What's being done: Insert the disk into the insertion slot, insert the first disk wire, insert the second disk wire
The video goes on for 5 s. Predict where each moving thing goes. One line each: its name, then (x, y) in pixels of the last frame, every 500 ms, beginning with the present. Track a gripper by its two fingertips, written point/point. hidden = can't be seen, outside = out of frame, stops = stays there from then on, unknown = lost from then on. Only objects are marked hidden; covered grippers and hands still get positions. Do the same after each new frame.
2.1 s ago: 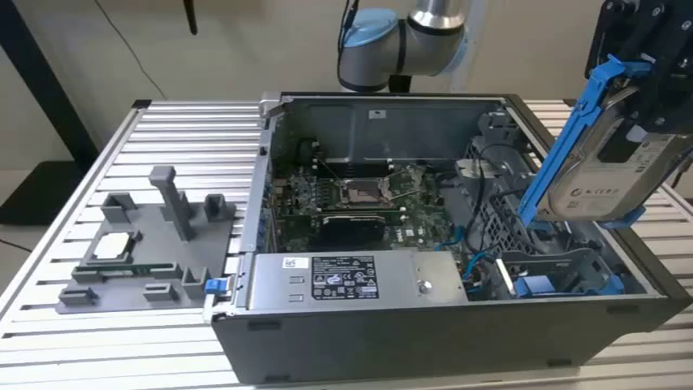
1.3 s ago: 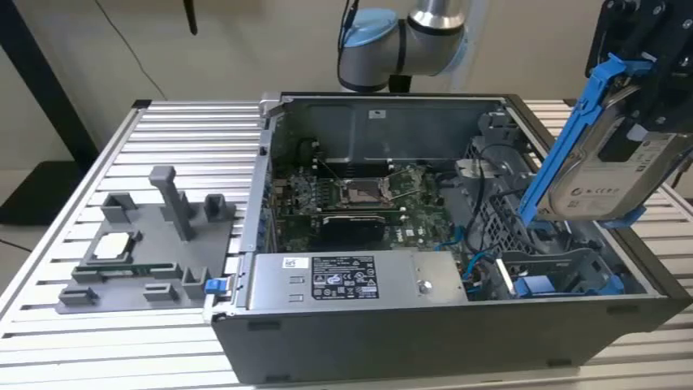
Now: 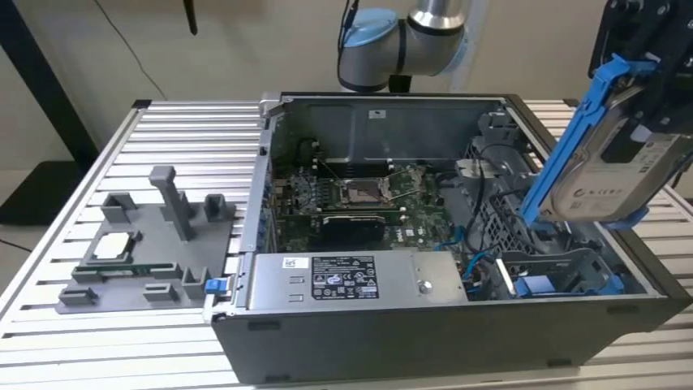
hard disk in blue caddy: (620, 153) (621, 158) (620, 162) (618, 165) (616, 167) (615, 170) (613, 173) (607, 181) (602, 188) (599, 193) (596, 198)
gripper: (603, 150)/(603, 150) (605, 154)/(605, 154) (603, 159)/(603, 159) (601, 162)/(601, 162) (599, 164)/(599, 164) (599, 164)/(599, 164) (595, 170)/(595, 170) (590, 177)/(590, 177) (585, 183)/(585, 183) (581, 189)/(581, 189) (580, 195)/(580, 195)

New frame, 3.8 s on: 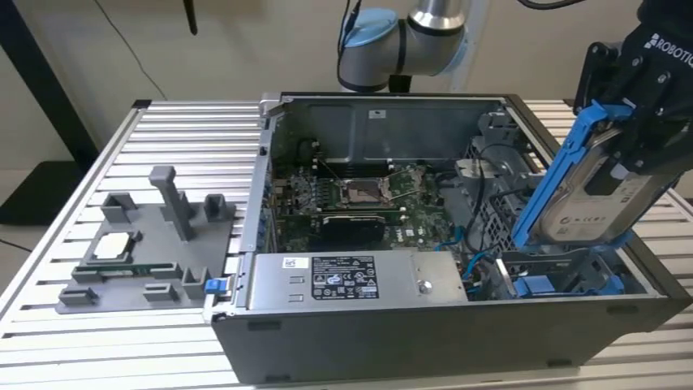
hard disk in blue caddy: (603, 186) (600, 191) (597, 196) (595, 201) (592, 205) (592, 205) (591, 207) (590, 209) stops
gripper: (587, 181)/(587, 181) (583, 187)/(583, 187) (580, 193)/(580, 193) (580, 198)/(580, 198) (580, 199)/(580, 199) (580, 200)/(580, 200) (580, 201)/(580, 201) (578, 205)/(578, 205) stops

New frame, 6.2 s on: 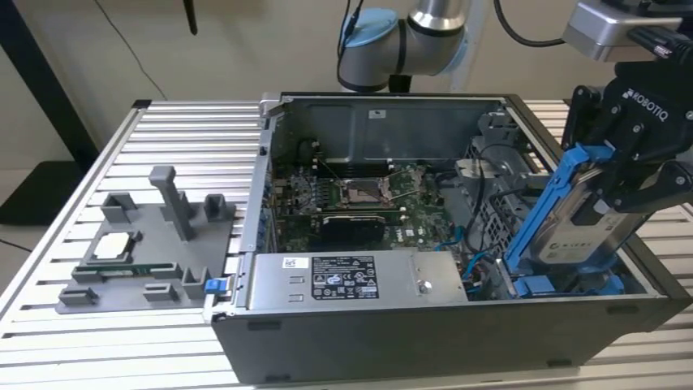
hard disk in blue caddy: (584, 218) (580, 222) (576, 226) (572, 230) (570, 233) (568, 236) (565, 238) (558, 250) (552, 262) (545, 274) (538, 286)
gripper: (575, 210)/(575, 210) (571, 214)/(571, 214) (567, 219)/(567, 219) (562, 225)/(562, 225) (558, 230)/(558, 230) (557, 232)/(557, 232) (557, 232)/(557, 232) (543, 194)/(587, 259) (544, 191)/(590, 256) (549, 183)/(597, 247) (550, 174)/(599, 237)

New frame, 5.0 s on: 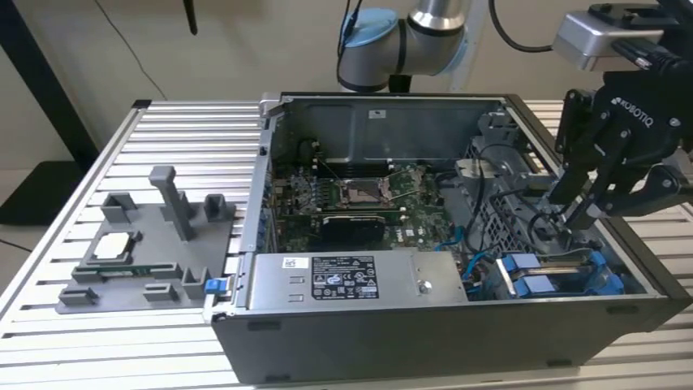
gripper: (550, 174)/(599, 237) (543, 165)/(588, 225) (532, 154)/(573, 209) (526, 150)/(564, 204) (524, 155)/(560, 209) (525, 164)/(545, 198) (531, 185)/(531, 185) stops

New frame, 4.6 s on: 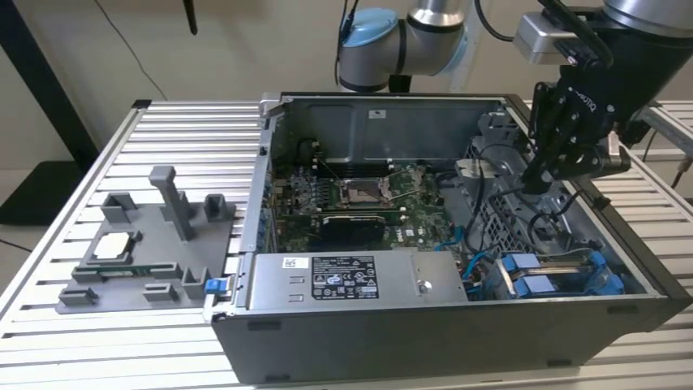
black disk wire: (512, 191) (515, 195) (517, 198) (519, 201) (521, 206) (523, 209) stops
gripper: (531, 185)/(531, 185) (534, 191)/(534, 191) (538, 197)/(538, 197) (542, 204)/(542, 204) (547, 211)/(547, 211) (551, 217)/(551, 217) (553, 223)/(553, 223) (556, 227)/(556, 227) stops

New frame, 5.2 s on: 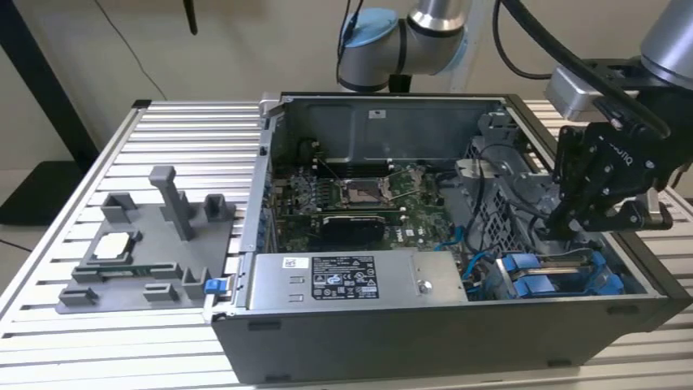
gripper: (557, 231)/(557, 231) (559, 233)/(559, 233) (561, 236)/(561, 236) (562, 237)/(562, 237) (562, 237)/(562, 237) (562, 237)/(562, 237) (563, 239)/(563, 239) (564, 241)/(564, 241) (564, 243)/(564, 243) (566, 245)/(566, 245) (568, 248)/(568, 248)

